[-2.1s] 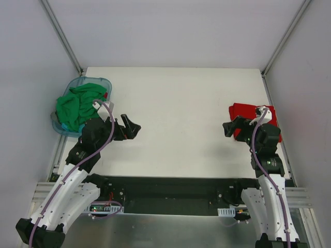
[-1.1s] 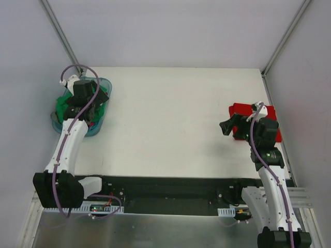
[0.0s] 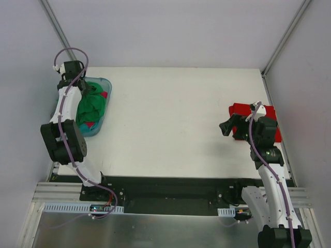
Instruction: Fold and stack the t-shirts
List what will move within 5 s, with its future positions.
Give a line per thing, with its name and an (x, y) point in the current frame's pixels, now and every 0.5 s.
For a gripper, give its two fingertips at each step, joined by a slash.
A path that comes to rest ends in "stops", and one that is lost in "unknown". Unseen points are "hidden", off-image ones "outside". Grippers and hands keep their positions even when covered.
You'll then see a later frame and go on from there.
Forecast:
green t-shirt: (85, 103) (133, 97) (188, 90) (180, 125) (178, 126) (178, 126) (178, 126) (178, 126) (178, 127) (177, 124) (179, 122)
robot's left gripper: (85, 91)/(85, 91) (91, 67)/(91, 67) (167, 58)/(168, 58) (138, 101)/(156, 100) (143, 118)/(159, 117) (169, 113)/(181, 115) (171, 117)/(171, 117) (160, 114)/(161, 114) (149, 118)/(149, 118) (143, 115)/(143, 115) (106, 99)/(106, 99)
robot's right gripper: (221, 124)/(236, 126) (224, 123)/(239, 126) (220, 127)/(233, 128) (219, 126)/(232, 128) (216, 124)/(229, 128) (211, 126)/(225, 131) (209, 127)/(223, 132) (206, 125)/(221, 129) (209, 127)/(214, 128) (215, 119)/(215, 119) (244, 94)/(244, 94)

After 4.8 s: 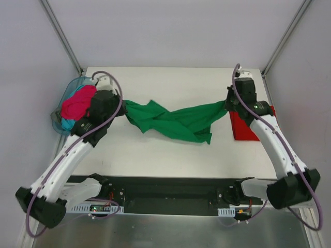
green t-shirt: (176, 120) (184, 124) (182, 127) (178, 128) (182, 130) (184, 131) (184, 131) (182, 131) (181, 129) stops
robot's left gripper: (125, 102)/(125, 102) (80, 107)/(80, 107) (88, 109)/(88, 109) (89, 114)/(89, 114) (107, 105)/(109, 103) (114, 118)/(130, 110) (133, 149)/(148, 145) (139, 159)/(155, 156) (146, 128)/(163, 128) (150, 104)/(165, 107) (156, 111)/(166, 114)
robot's right gripper: (228, 103)/(228, 103) (274, 91)/(274, 91) (261, 97)/(261, 97) (258, 108)/(258, 108) (241, 99)/(242, 99) (213, 120)/(231, 120) (198, 165)/(214, 161) (203, 165)/(208, 164) (207, 158)/(207, 158) (213, 157)/(213, 157) (214, 159)/(214, 159)

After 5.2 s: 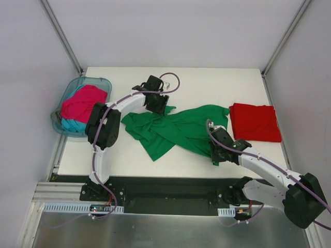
green t-shirt: (179, 130) (179, 130) (165, 123) (162, 116) (172, 131) (169, 146) (164, 156) (165, 154) (165, 142) (165, 124) (166, 121)
robot's left gripper: (157, 111)/(163, 114) (153, 110)/(153, 110) (129, 91)/(130, 91) (91, 76)/(91, 76) (81, 74)/(82, 74) (122, 88)/(139, 87) (125, 107)/(142, 105) (129, 127)/(144, 124) (132, 114)/(147, 110) (135, 96)/(149, 92) (135, 91)/(149, 86)
robot's right gripper: (214, 159)/(214, 159) (215, 157)/(215, 157) (224, 134)/(224, 134) (261, 101)/(261, 101) (269, 107)/(269, 107) (220, 106)/(236, 106) (210, 123)/(227, 125) (202, 136)/(218, 138) (203, 119)/(218, 124) (203, 103)/(217, 107) (206, 100)/(221, 104)

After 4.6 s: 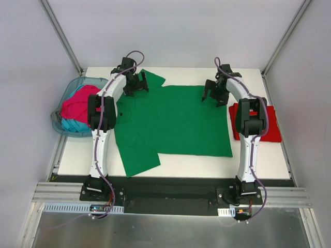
robot's left gripper: (135, 95)/(149, 90) (133, 92)/(147, 87) (124, 155)/(141, 151) (126, 169)/(136, 165) (130, 171)/(136, 168) (132, 172)/(133, 172) (136, 166)/(136, 166) (141, 159)/(141, 159) stops
robot's right gripper: (203, 101)/(217, 106) (208, 104)/(223, 107) (213, 142)/(229, 147) (212, 141)/(226, 147) (211, 142)/(226, 148) (211, 143)/(226, 149) (215, 144)/(229, 151) (222, 147)/(235, 155) (224, 148)/(232, 153) (226, 150)/(230, 153) (228, 152)/(228, 152)

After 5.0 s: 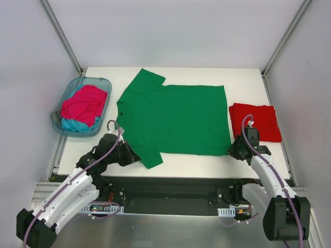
green t-shirt: (169, 119) (168, 122) (168, 125) (169, 124) (170, 120) (170, 114) (170, 112) (170, 111) (170, 111) (170, 113) (170, 126)
robot's left gripper: (141, 158)/(141, 158) (138, 167)/(138, 167) (131, 168)/(131, 168) (135, 161)/(135, 161) (135, 132)/(135, 132) (132, 115)/(132, 115) (133, 104)/(133, 104) (132, 100)/(134, 99) (126, 107)/(141, 100) (128, 130)/(142, 122) (122, 147)/(135, 138)
robot's right gripper: (228, 153)/(228, 153) (227, 158)/(227, 158) (228, 160)/(228, 160) (229, 158)/(229, 158) (229, 148)/(229, 148) (228, 134)/(228, 134) (229, 127)/(229, 127) (228, 120)/(230, 121) (219, 119)/(235, 124) (205, 128)/(220, 133) (209, 144)/(224, 150)

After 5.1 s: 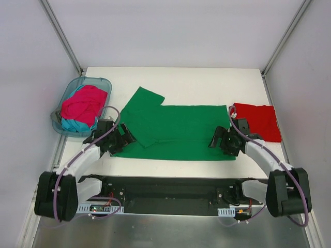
green t-shirt: (170, 129) (168, 133) (166, 138) stops
robot's left gripper: (121, 149)/(135, 141) (115, 160)/(128, 149) (125, 152)/(139, 144) (136, 156)/(145, 152) (137, 158)/(142, 156) (140, 153)/(140, 153) (145, 143)/(145, 143) (148, 139)/(148, 139) (152, 137)/(152, 137) (154, 137)/(158, 137) (155, 127)/(168, 126)
robot's right gripper: (210, 146)/(224, 152) (212, 154)/(227, 161) (204, 149)/(218, 154) (203, 154)/(217, 159) (203, 154)/(217, 158) (203, 154)/(217, 158) (203, 154)/(217, 158) (204, 154)/(217, 158) stops

